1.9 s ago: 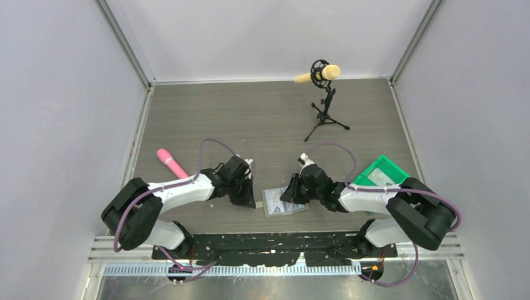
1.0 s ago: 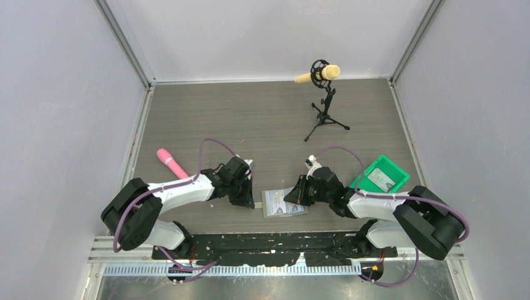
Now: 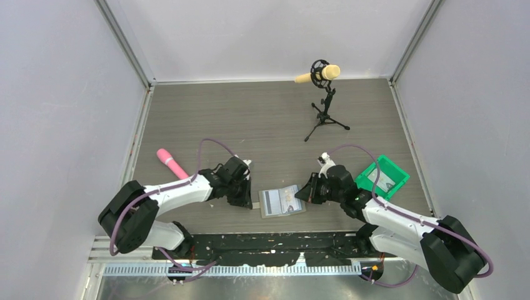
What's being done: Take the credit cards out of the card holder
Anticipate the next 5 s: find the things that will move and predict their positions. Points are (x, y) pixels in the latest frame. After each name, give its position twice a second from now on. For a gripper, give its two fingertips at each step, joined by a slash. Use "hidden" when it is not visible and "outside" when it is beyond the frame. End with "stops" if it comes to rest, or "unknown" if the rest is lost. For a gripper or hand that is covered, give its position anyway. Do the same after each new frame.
white credit card: (290, 200) (290, 200) (290, 200) (290, 200) (291, 199) (295, 200) (307, 195) (296, 196) (290, 198) (291, 195) (294, 181)
robot's left gripper: (250, 206)/(251, 206) (250, 195)/(257, 195) (264, 194)/(268, 194) (263, 201)/(267, 201) (261, 203)/(265, 203) (261, 203)/(264, 203) (260, 204)/(265, 204) (271, 189)/(278, 191) (276, 194)/(279, 195) (280, 193)/(281, 194) (282, 181)/(282, 181)
robot's right gripper: (296, 195)/(296, 195) (297, 196)/(298, 196) (292, 191)/(306, 192) (286, 196)/(304, 196) (291, 195)/(298, 195) (300, 196)/(304, 196) (309, 191)/(309, 191) (295, 189)/(296, 189) (288, 194)/(288, 194) (292, 190)/(297, 187) (300, 178)/(313, 177)

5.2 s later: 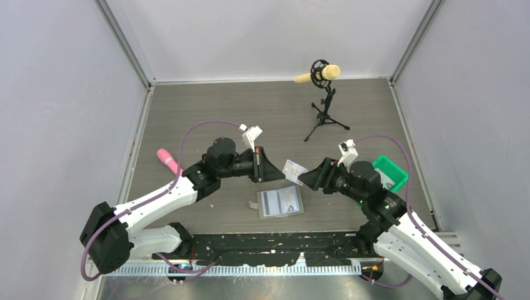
white credit card: (295, 172) (293, 169) (293, 168) (294, 167) (307, 162) (344, 146) (364, 161) (380, 175) stops
robot's left gripper: (284, 175)/(285, 175) (283, 173)/(284, 173) (283, 173)/(283, 173) (282, 173)/(282, 173) (275, 178)/(283, 178) (257, 184)/(273, 189) (243, 191)/(259, 200) (236, 193)/(252, 205) (233, 191)/(250, 203) stops
robot's right gripper: (299, 177)/(308, 178) (304, 173)/(305, 174) (298, 171)/(303, 171) (302, 168)/(303, 168) (308, 160)/(309, 160) (354, 143)/(354, 143) (383, 159)/(383, 159) (390, 168)/(391, 169) (388, 166)/(389, 167) stops

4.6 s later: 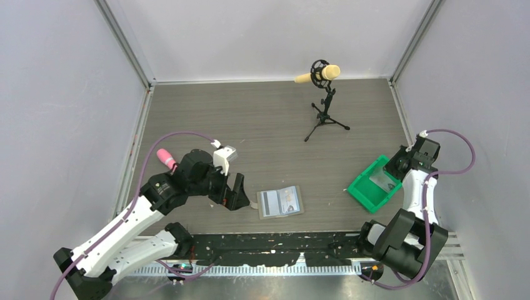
robot's left gripper: (231, 190)/(249, 202) (230, 190)/(249, 201) (228, 189)/(247, 200) (230, 193)/(250, 200) (250, 199)/(268, 201) (259, 198)/(274, 198) (264, 198)/(275, 198) (266, 199)/(276, 199) (268, 195)/(276, 195) (273, 198)/(280, 197) (277, 198)/(282, 197)
robot's right gripper: (385, 168)/(386, 168) (387, 167)/(390, 170) (403, 157)/(409, 162) (352, 150)/(359, 153) (297, 178)/(306, 178) (285, 189)/(291, 189) (289, 194)/(295, 194) (289, 196)/(293, 196) stops

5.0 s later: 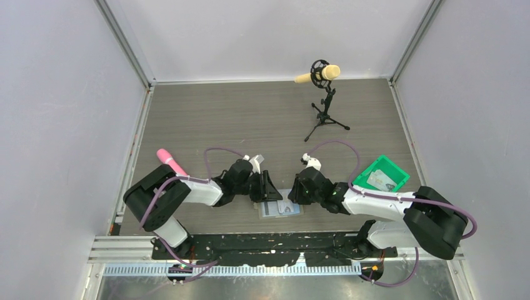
white credit card: (286, 202) (284, 202) (280, 202) (273, 201) (267, 193) (269, 186) (267, 190) (267, 201) (268, 206) (268, 204) (274, 185)
robot's left gripper: (277, 199)/(282, 197) (278, 200)/(278, 200) (273, 199)/(274, 199) (265, 198)/(266, 198) (262, 192)/(262, 192) (263, 186)/(264, 186) (257, 190)/(261, 189) (253, 187)/(263, 189) (262, 193)/(268, 197) (268, 193)/(268, 193) (270, 172)/(270, 172)
robot's right gripper: (289, 197)/(291, 197) (289, 197)/(291, 197) (290, 197)/(292, 197) (293, 198)/(296, 198) (278, 188)/(286, 186) (270, 191)/(280, 189) (272, 193)/(272, 193) (273, 204)/(273, 203) (273, 208)/(273, 208) (275, 200)/(279, 193) (290, 179)/(294, 178)

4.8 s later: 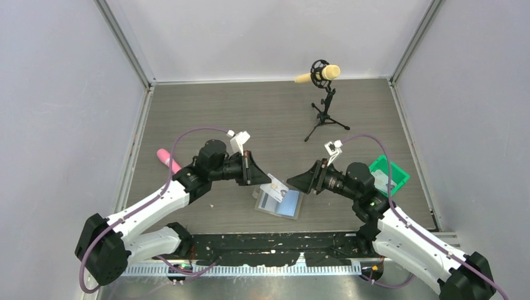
white credit card: (274, 188) (275, 179) (276, 172) (282, 160) (320, 139) (362, 140) (381, 160) (382, 176) (381, 177) stops
robot's left gripper: (270, 179)/(270, 179) (269, 166)/(269, 166) (269, 165)/(269, 165) (262, 167)/(268, 164) (247, 173)/(263, 170) (236, 181)/(256, 185) (239, 192)/(257, 199) (239, 193)/(257, 200) (238, 195)/(255, 202) stops
robot's right gripper: (287, 181)/(293, 178) (288, 178)/(291, 179) (286, 174)/(287, 174) (289, 167)/(289, 167) (326, 135)/(326, 135) (373, 147)/(373, 147) (396, 157)/(397, 157) (392, 171)/(392, 171) (387, 171)/(387, 172) (387, 170)/(389, 172) (391, 173)/(394, 176)

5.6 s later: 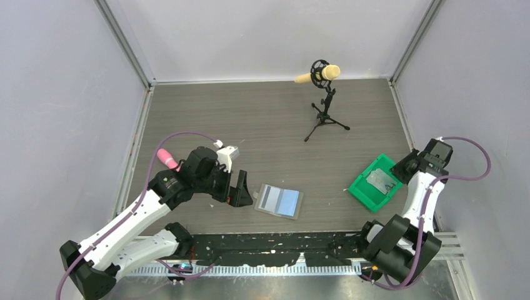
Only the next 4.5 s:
robot's right gripper: (390, 170)/(393, 172) (374, 181)/(374, 181) (373, 188)/(373, 188) (374, 184)/(374, 184) (376, 180)/(376, 180) (372, 184)/(372, 184) (374, 183)/(374, 183) (377, 182)/(377, 182) (388, 169)/(388, 170) (351, 158)/(356, 161)

